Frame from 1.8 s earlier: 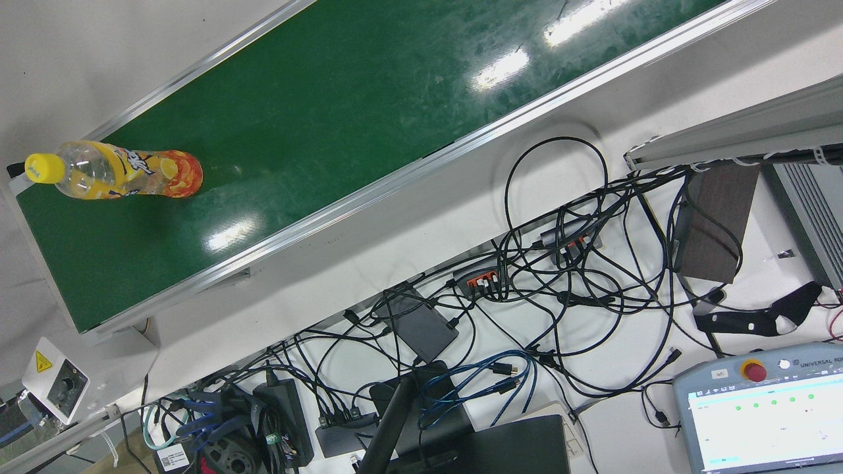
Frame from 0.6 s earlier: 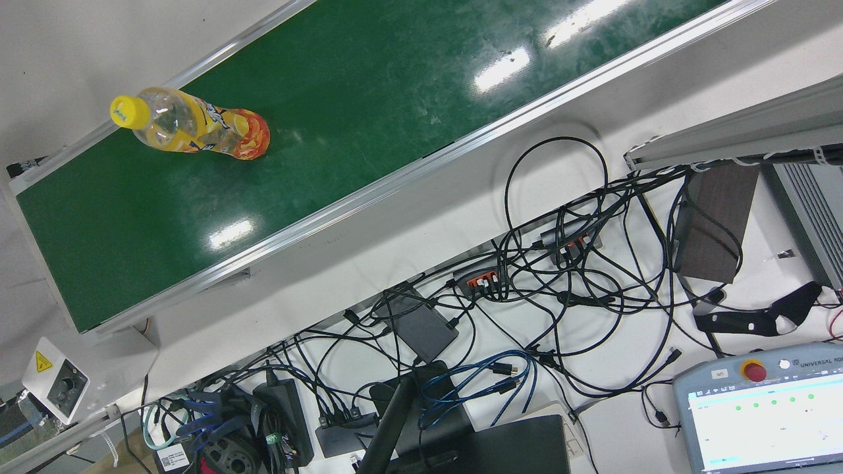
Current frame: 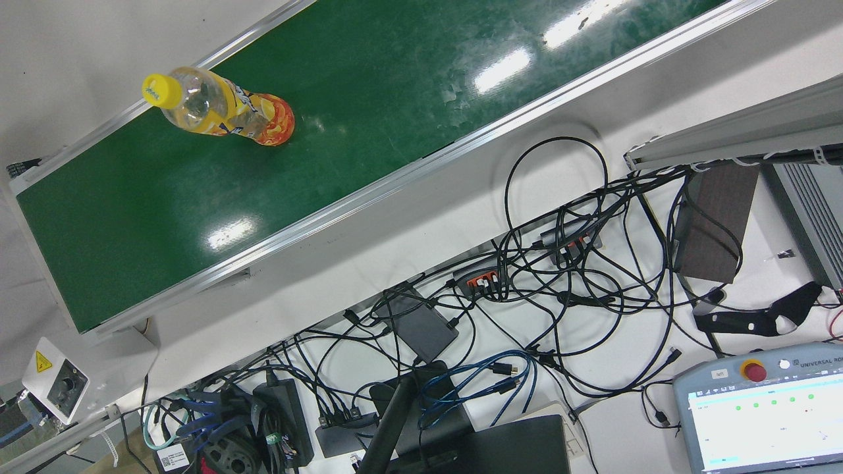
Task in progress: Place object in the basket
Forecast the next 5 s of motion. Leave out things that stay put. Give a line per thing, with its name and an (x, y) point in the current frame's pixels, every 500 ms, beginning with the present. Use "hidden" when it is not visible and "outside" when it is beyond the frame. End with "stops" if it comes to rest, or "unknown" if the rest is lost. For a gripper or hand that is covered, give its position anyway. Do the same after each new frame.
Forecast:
iced tea bottle with yellow cap: (221, 107) (254, 87) (287, 67) (325, 47) (367, 27) (410, 16) (454, 11) hidden hidden hidden hidden

